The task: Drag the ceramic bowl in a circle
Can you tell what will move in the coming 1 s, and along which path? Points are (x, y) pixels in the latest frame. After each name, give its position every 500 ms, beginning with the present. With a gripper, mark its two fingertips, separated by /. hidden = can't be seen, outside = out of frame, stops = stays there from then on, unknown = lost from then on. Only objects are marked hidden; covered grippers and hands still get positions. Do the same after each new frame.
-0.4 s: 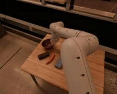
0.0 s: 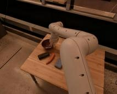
robot's right gripper: (49, 44)/(57, 48) (49, 43)/(57, 47) (48, 39)/(57, 43)

